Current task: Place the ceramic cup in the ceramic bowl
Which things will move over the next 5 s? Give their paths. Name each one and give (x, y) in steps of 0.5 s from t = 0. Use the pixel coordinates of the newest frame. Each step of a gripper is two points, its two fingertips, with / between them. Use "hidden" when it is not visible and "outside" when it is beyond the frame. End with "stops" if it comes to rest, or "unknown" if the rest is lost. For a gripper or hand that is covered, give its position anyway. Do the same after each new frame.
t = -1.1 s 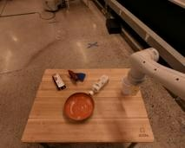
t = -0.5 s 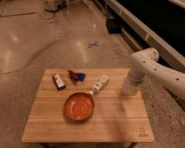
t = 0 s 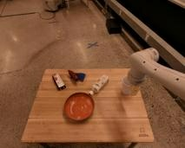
white cup: (128, 85) (128, 85) (128, 85) (128, 85) (128, 85) (128, 85) (129, 85) (126, 85) (120, 84) (110, 85) (98, 90)
robot's right gripper: (131, 95)/(125, 81) (131, 95)/(125, 81) (131, 95)/(125, 81) (132, 92)/(126, 78) (135, 91)/(129, 78) (135, 95)/(128, 82) (133, 92)/(129, 85) (130, 90)/(129, 89) (123, 88)/(122, 87) (113, 88)/(112, 87) (102, 93)/(101, 92)

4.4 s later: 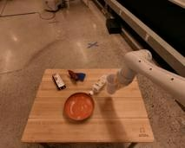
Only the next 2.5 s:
white cup: (112, 84) (101, 89) (89, 93) (85, 97) (85, 100) (84, 103)
robot's right gripper: (115, 87)/(114, 86) (105, 92)/(104, 92) (93, 97)/(92, 96) (91, 102)/(86, 98) (97, 109)/(82, 98) (98, 110)/(82, 98)

